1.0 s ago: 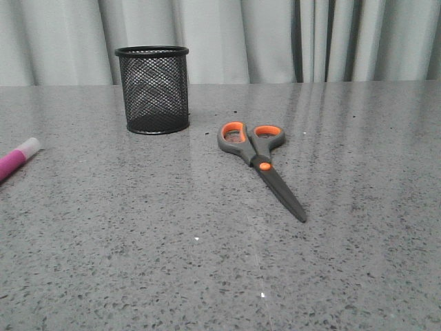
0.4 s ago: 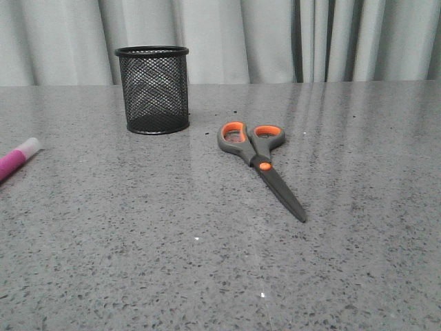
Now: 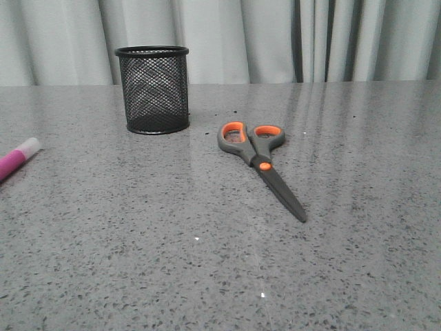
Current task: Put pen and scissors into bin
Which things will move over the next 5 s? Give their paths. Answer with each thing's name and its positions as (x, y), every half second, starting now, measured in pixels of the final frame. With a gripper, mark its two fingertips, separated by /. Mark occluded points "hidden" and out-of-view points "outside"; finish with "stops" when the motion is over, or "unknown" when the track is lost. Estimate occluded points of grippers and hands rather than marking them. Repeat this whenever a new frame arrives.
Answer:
pink pen with clear cap: (11, 163) (11, 163) (11, 163) (11, 163) (11, 163) (11, 163) (11, 163) (11, 163) (10, 66) hidden (161, 28)
black gripper: outside outside outside outside outside outside (28, 150)/(1, 141) (21, 165)/(7, 159) (20, 64)/(7, 60) outside (176, 17)/(164, 13)

